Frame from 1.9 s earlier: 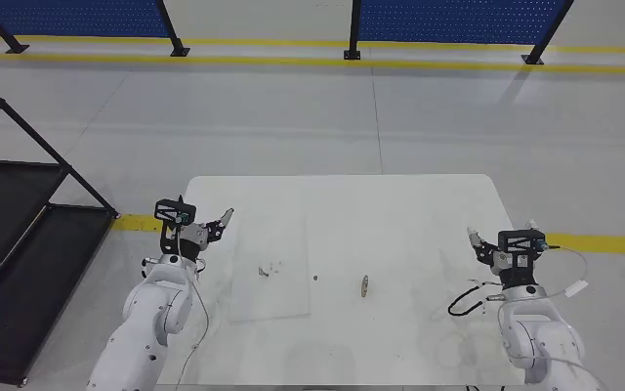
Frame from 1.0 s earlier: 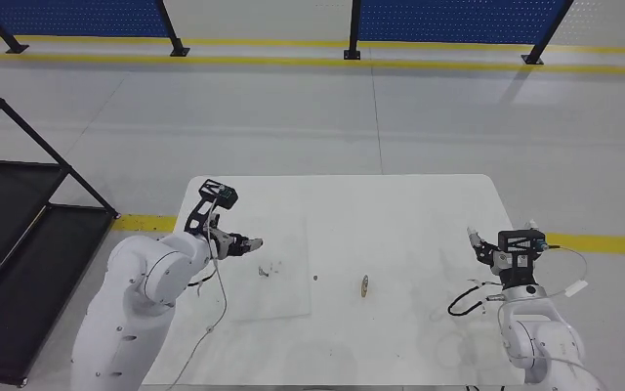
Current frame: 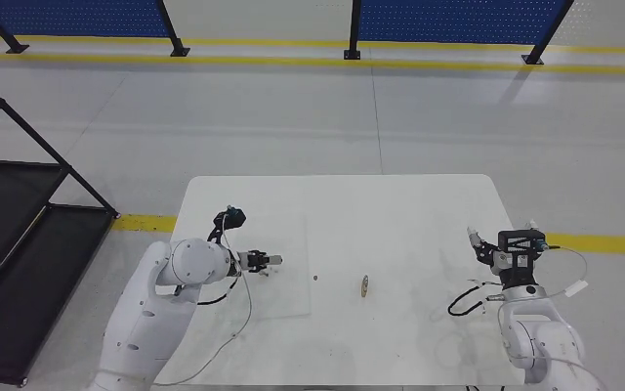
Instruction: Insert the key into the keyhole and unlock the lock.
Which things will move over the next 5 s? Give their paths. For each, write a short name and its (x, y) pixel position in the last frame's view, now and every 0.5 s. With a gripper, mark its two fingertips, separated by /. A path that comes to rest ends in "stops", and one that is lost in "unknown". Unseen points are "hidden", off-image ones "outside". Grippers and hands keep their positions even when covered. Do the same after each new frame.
small silver key: (263, 272) (263, 272) (263, 272) (263, 272) (263, 272) (265, 267) (263, 256) (244, 248) (234, 244) stops
robot's left gripper: (238, 265)/(284, 258) (247, 272)/(282, 266) (257, 273)/(273, 270) (261, 272)/(267, 271) (262, 272)/(266, 271) (260, 270)/(261, 270) (268, 254)/(268, 254) (243, 248)/(243, 248) (233, 242)/(233, 242) stops
robot's right gripper: (464, 229)/(532, 225) (464, 229)/(532, 225) (464, 229)/(532, 225) (464, 229)/(532, 225) (465, 229)/(532, 225) (464, 229)/(532, 225) (464, 229)/(532, 225) (464, 229)/(532, 225) (464, 229)/(532, 225) (417, 248)/(475, 228) (369, 280)/(421, 251)

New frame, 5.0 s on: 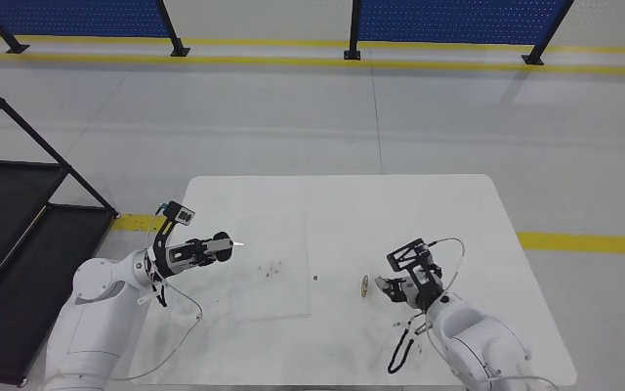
brass padlock: (364, 286) (364, 286) (364, 286) hidden hidden hidden hidden (340, 271) (334, 272) (335, 260) (336, 258)
robot's right gripper: (369, 280)/(421, 251) (349, 287)/(403, 264) (344, 289)/(398, 267) (341, 290)/(393, 273) (340, 292)/(390, 276) (348, 292)/(374, 284) (350, 287)/(352, 287) (327, 274)/(327, 274) (325, 274)/(326, 274) (326, 259)/(326, 260) (328, 257)/(327, 257)

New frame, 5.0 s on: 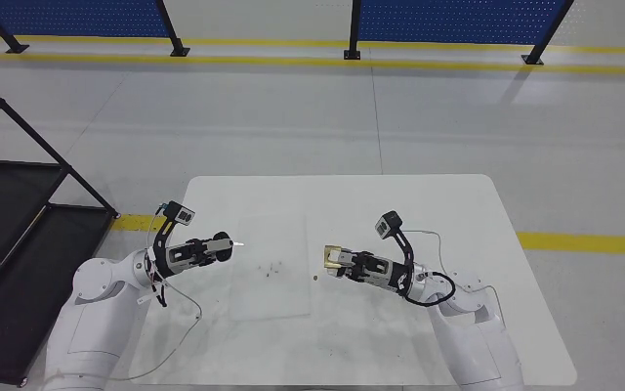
small silver key: (233, 243) (262, 242) (282, 245) (293, 256) (298, 263) (300, 266) (301, 266) (303, 266) (304, 265) (301, 263) (292, 260)
brass padlock: (336, 258) (336, 258) (335, 257) (331, 262) (328, 267) stops
robot's left gripper: (233, 242)/(233, 242) (256, 236)/(256, 236) (283, 242)/(283, 242) (292, 253)/(292, 253) (298, 262)/(298, 262) (299, 264)/(299, 264) (301, 265)/(300, 265) (301, 264)/(301, 264) (303, 264)/(302, 264) (303, 264)/(302, 264) (290, 258)/(289, 258)
robot's right gripper: (328, 257)/(327, 257) (328, 257)/(327, 257) (328, 257)/(327, 257) (320, 262)/(320, 262) (320, 266)/(320, 266) (317, 269)/(317, 269) (317, 268)/(317, 268) (317, 268)/(317, 268) (316, 268)/(316, 268) (316, 268)/(316, 268) (319, 264)/(319, 265)

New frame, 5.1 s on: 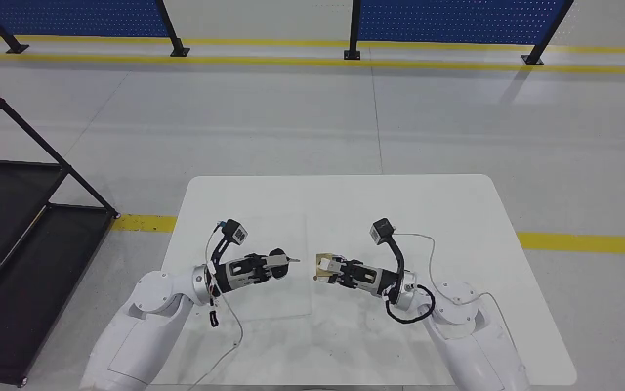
small silver key: (290, 259) (286, 251) (288, 253) (289, 255) (291, 257) (290, 260) (290, 260) (285, 279) (289, 281) (292, 282) (295, 282)
brass padlock: (328, 266) (328, 266) (328, 266) (328, 266) (328, 266) (328, 266) (328, 266) (333, 269) (326, 270) (320, 275) (318, 278)
robot's left gripper: (290, 258)/(289, 258) (285, 249)/(285, 249) (297, 255)/(297, 255) (297, 250)/(297, 251) (292, 258)/(292, 259) (291, 262)/(291, 263) (291, 262)/(291, 262) (285, 281)/(285, 281) (289, 283)/(289, 283) (293, 284)/(293, 284) (294, 285)/(294, 285)
robot's right gripper: (319, 264)/(319, 265) (319, 264)/(319, 265) (319, 264)/(319, 265) (319, 264)/(319, 265) (319, 264)/(319, 265) (319, 264)/(319, 265) (319, 265)/(319, 265) (325, 269)/(325, 270) (318, 270)/(318, 271) (312, 275)/(312, 275) (311, 278)/(311, 279)

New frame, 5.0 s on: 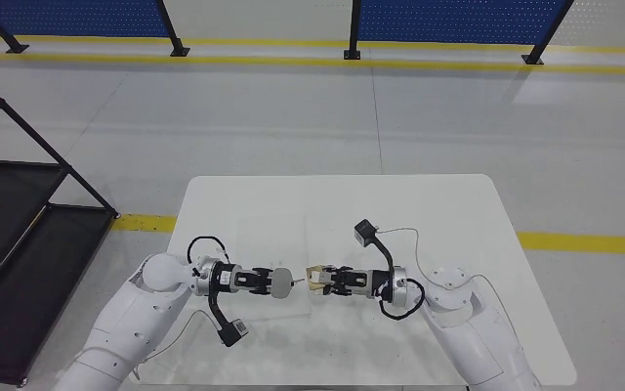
brass padlock: (318, 278) (318, 279) (317, 280) (317, 280) (318, 282) (319, 284) (319, 285) (319, 288) stops
robot's left gripper: (294, 285)/(294, 285) (295, 286)/(295, 286) (297, 287)/(297, 287) (298, 288)/(298, 288) (299, 292)/(299, 292) (299, 295)/(299, 295) (299, 297)/(299, 297) (300, 299)/(300, 299) (301, 299)/(301, 299) (301, 294)/(301, 295) (301, 289)/(301, 289)
robot's right gripper: (311, 278)/(311, 279) (309, 280)/(310, 280) (309, 281)/(309, 281) (308, 282)/(308, 282) (310, 282)/(311, 283) (312, 287)/(312, 287) (312, 288)/(312, 288) (310, 292)/(311, 292) stops

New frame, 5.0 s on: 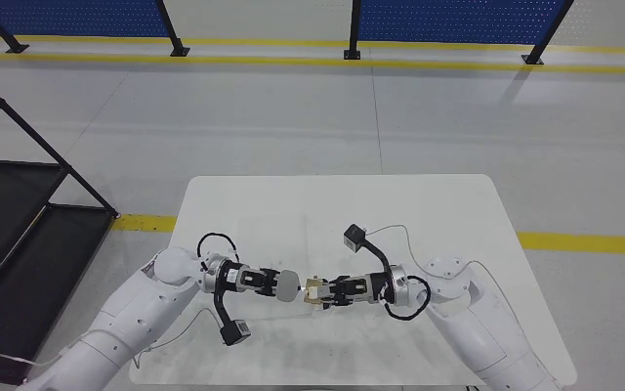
small silver key: (302, 288) (305, 274) (310, 265) (316, 256) stops
brass padlock: (316, 291) (323, 279) (328, 271) (332, 263) stops
robot's left gripper: (301, 289)/(301, 289) (290, 277)/(299, 284) (277, 234)/(291, 273) (274, 211)/(289, 263) (291, 215)/(289, 278) (293, 213)/(292, 275) (299, 211)/(300, 252) (298, 237)/(293, 239) (297, 246)/(294, 240) (305, 255)/(292, 237) (313, 255)/(308, 242)
robot's right gripper: (308, 295)/(308, 295) (313, 280)/(313, 280) (325, 260)/(325, 260) stops

